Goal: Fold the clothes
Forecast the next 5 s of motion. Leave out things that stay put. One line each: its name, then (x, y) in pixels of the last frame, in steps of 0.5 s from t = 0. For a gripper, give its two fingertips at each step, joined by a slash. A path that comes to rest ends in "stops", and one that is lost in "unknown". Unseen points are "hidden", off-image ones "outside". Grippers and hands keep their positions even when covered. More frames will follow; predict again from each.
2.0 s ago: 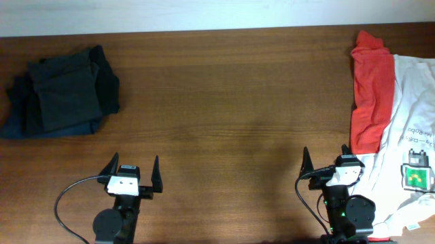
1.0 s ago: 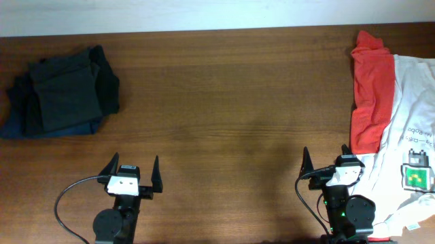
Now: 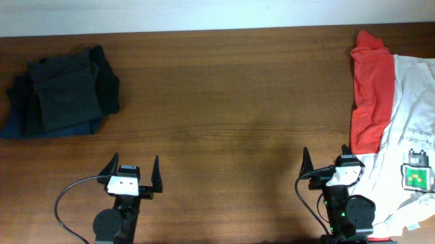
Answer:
white printed T-shirt: (406, 150) (406, 150) (406, 150) (406, 150) (406, 150) (406, 150) (404, 146) (394, 146) (394, 146) (396, 144) (398, 127)
robot's left gripper: (119, 153)/(156, 157) (118, 154)/(155, 157) (124, 141)/(160, 146) stops
robot's right gripper: (307, 148)/(343, 146) (309, 153)/(345, 151) (307, 147)/(342, 151) (343, 170)/(361, 182) (346, 174)/(358, 182) (351, 181)/(351, 181) (374, 143)/(375, 144) (368, 144)/(378, 150) (348, 164)/(365, 175) (358, 173)/(358, 173) (382, 129)/(382, 129)

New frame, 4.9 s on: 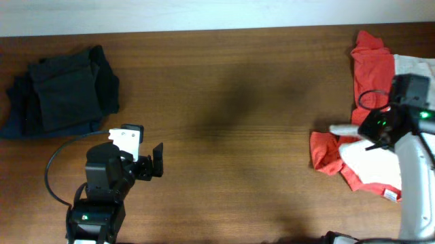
white printed T-shirt: (401, 132) (386, 108) (321, 122) (299, 131) (298, 133) (253, 117) (207, 100) (206, 103) (190, 112) stops
robot's left gripper: (125, 141)/(161, 146) (125, 141)/(161, 146) (125, 141)/(161, 146) (135, 138)/(169, 142) (176, 146)/(197, 144) (106, 58)/(111, 56) (158, 129)/(186, 123) (189, 143)/(189, 143) (108, 147)/(142, 136) (128, 174)/(158, 163) (137, 172)/(164, 160)
robot's right gripper: (377, 134)/(377, 134) (387, 43)/(387, 43) (233, 79)/(233, 79) (293, 92)/(328, 91) (309, 98)/(345, 101) (313, 99)/(349, 102) (313, 100)/(349, 102) (314, 101)/(351, 103) (315, 105)/(351, 107) (310, 148)/(311, 148) (345, 163)/(351, 166)

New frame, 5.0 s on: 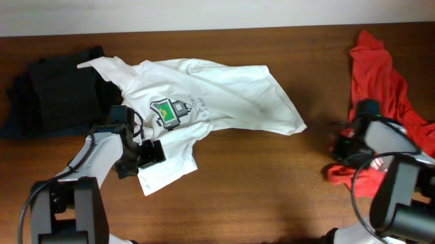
white printed T-shirt: (190, 112) (191, 110) (191, 108) (192, 107) (190, 105) (184, 95) (189, 89) (210, 89) (230, 53) (239, 66) (245, 93)
red T-shirt: (383, 124) (387, 125) (390, 125) (393, 127) stops
robot's left gripper: (137, 172)/(164, 160) (140, 169)/(162, 160) (148, 161)/(148, 161) (137, 147)/(137, 147) (137, 148)/(137, 148) (137, 144)/(137, 144) (77, 52)/(77, 52) (30, 14)/(30, 14) outside (89, 11)/(89, 11) (159, 147)/(159, 147)
robot's right gripper: (345, 163)/(351, 166) (341, 138)/(352, 150) (325, 137)/(339, 145) (300, 137)/(316, 143) (291, 125)/(305, 133) (298, 131)/(298, 131) (358, 69)/(358, 70) (423, 41)/(423, 41) (374, 2)/(374, 2) (389, 33)/(390, 33) (356, 138)/(356, 138)

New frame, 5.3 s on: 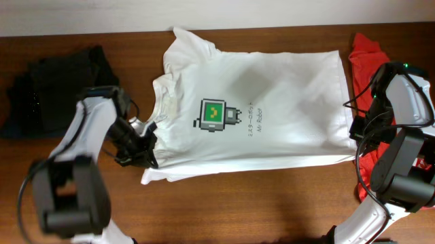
white printed T-shirt: (248, 110) (244, 112) (245, 104) (246, 102) (245, 102) (245, 102) (239, 108) (232, 116) (224, 123) stops
robot's left gripper: (158, 169)/(158, 169) (150, 144)/(150, 144) (157, 111)/(157, 111) (160, 108)/(166, 107) (149, 133)/(174, 125) (153, 146)/(161, 143) (138, 183)/(138, 183) (129, 184)/(139, 180) stops
robot's right gripper: (361, 155)/(361, 155) (357, 144)/(358, 144) (356, 120)/(356, 120) (349, 104)/(358, 109) (333, 125)/(347, 131) (332, 138)/(342, 143) (335, 157)/(339, 159) (331, 130)/(344, 136) (320, 127)/(328, 131) (318, 126)/(327, 130) (322, 123)/(322, 123)

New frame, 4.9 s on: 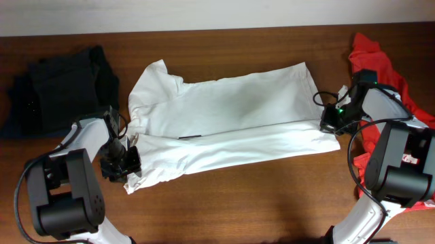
white printed T-shirt: (224, 123) (224, 123) (224, 123) (224, 123) (223, 123) (223, 123) (223, 123) (223, 123) (223, 123) (225, 135) (226, 143)
robot's left gripper: (128, 182)/(140, 177) (128, 182)/(140, 177) (126, 152)/(143, 146) (188, 139)/(202, 144) (190, 140)/(198, 145) (193, 144)/(201, 150) (197, 148)/(197, 148) (188, 122)/(193, 124) (167, 134)/(172, 133) (164, 156)/(171, 155) (157, 128)/(176, 127)
robot's right gripper: (322, 130)/(322, 130) (315, 110)/(324, 115) (322, 136)/(331, 140) (322, 138)/(331, 141) (322, 138)/(331, 141) (323, 138)/(331, 142) (323, 138)/(331, 142) (322, 138)/(332, 142) (325, 130)/(337, 134) (329, 158)/(329, 158) (332, 148)/(354, 159)

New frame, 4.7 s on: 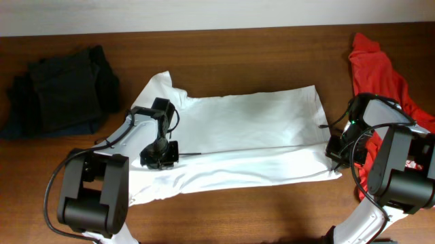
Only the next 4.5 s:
white printed T-shirt: (226, 142) (226, 144) (226, 144) (226, 145) (228, 147) (228, 147) (228, 162) (228, 168) stops
robot's left gripper: (162, 171)/(169, 170) (147, 88)/(169, 88) (153, 84)/(171, 85) (162, 96)/(162, 96) (162, 111)/(162, 111) (161, 113)/(161, 113) (152, 146)/(152, 146) (153, 169)/(153, 169) (151, 176)/(165, 175) (150, 172)/(167, 170)
robot's right gripper: (334, 171)/(334, 171) (337, 131)/(361, 143) (332, 130)/(355, 141) (320, 90)/(341, 95) (303, 88)/(321, 91) (313, 95)/(313, 95) (335, 121)/(335, 121) (339, 140)/(339, 140) (341, 147)/(348, 148) (339, 147)/(349, 148)

